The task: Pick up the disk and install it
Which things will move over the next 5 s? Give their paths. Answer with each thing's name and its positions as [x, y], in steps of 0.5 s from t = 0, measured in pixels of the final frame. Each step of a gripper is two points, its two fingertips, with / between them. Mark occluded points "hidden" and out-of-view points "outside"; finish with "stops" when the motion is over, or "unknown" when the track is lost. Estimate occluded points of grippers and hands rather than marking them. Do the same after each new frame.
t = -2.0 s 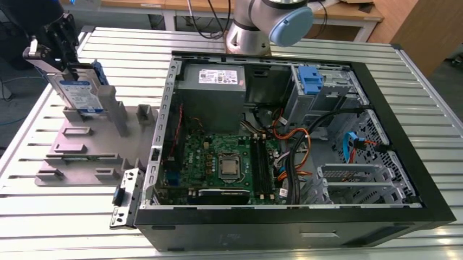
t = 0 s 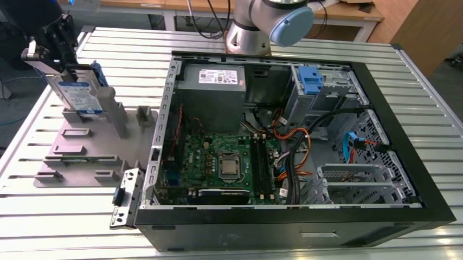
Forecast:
hard disk in blue caddy: [82, 94] [82, 93] [82, 94] [81, 95] [81, 94] [80, 93] [80, 93] [80, 93] [79, 91] [77, 88] [74, 81]
gripper: [78, 74]/[73, 82] [78, 73]/[74, 81] [78, 73]/[74, 82] [78, 74]/[73, 82] [77, 73]/[73, 82] [77, 73]/[72, 81] [77, 73]/[72, 81] [77, 73]/[72, 81] [77, 72]/[72, 80] [74, 67]/[69, 75] [70, 59]/[65, 68]

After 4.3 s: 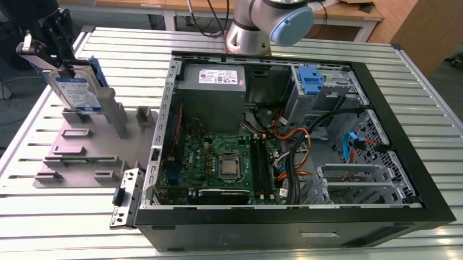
hard disk in blue caddy: [79, 90] [75, 84] [72, 77] [68, 70] [64, 63] [61, 57] [57, 50] [54, 43] [50, 37] [48, 33] [48, 32]
gripper: [75, 69]/[71, 78] [72, 62]/[67, 71] [68, 55]/[63, 63] [64, 47]/[58, 55] [59, 39]/[54, 47] [55, 30]/[49, 38] [50, 21]/[44, 30] [46, 14]/[40, 22] [43, 6]/[36, 14] [40, 2]/[33, 10] [40, 1]/[33, 9]

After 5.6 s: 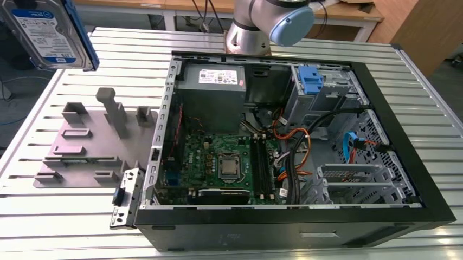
hard disk in blue caddy: [48, 32] [46, 29] [44, 26] [43, 23] [49, 23] [55, 24] [61, 24] [64, 23] stops
gripper: [41, 1]/[34, 9] outside/[32, 6] outside outside outside outside outside outside outside stops

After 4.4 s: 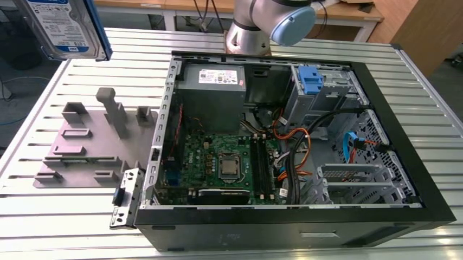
hard disk in blue caddy: [63, 21] [66, 21] [68, 21] [71, 22] [74, 22] [80, 22] [84, 22] [88, 22] [92, 22] [97, 22] [102, 23]

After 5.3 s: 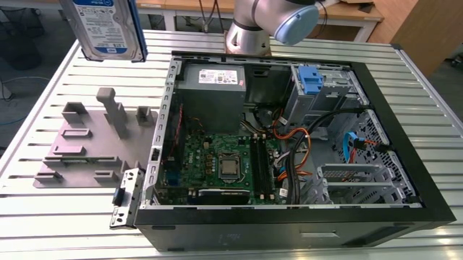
hard disk in blue caddy: [105, 23] [111, 23] [118, 23] [124, 24] [131, 24] [139, 25] [147, 25] [156, 25] [166, 25] [177, 26] [187, 26]
gripper: outside outside outside outside outside outside outside outside outside/[164, 0] outside/[176, 1] outside/[187, 2]

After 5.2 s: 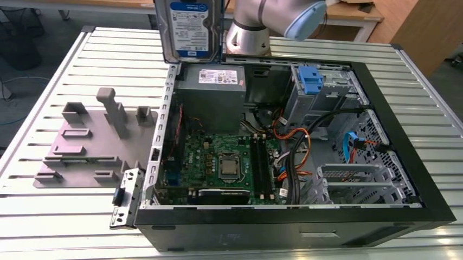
hard disk in blue caddy: [191, 27] [201, 27] [212, 28] [223, 28] [234, 29] [245, 30] [253, 30] [259, 30] [260, 31] stops
gripper: outside/[191, 2] outside/[203, 3] outside/[215, 3] outside/[227, 4] outside/[239, 5] outside/[251, 6] outside/[261, 7] [265, 0]/[266, 8] stops

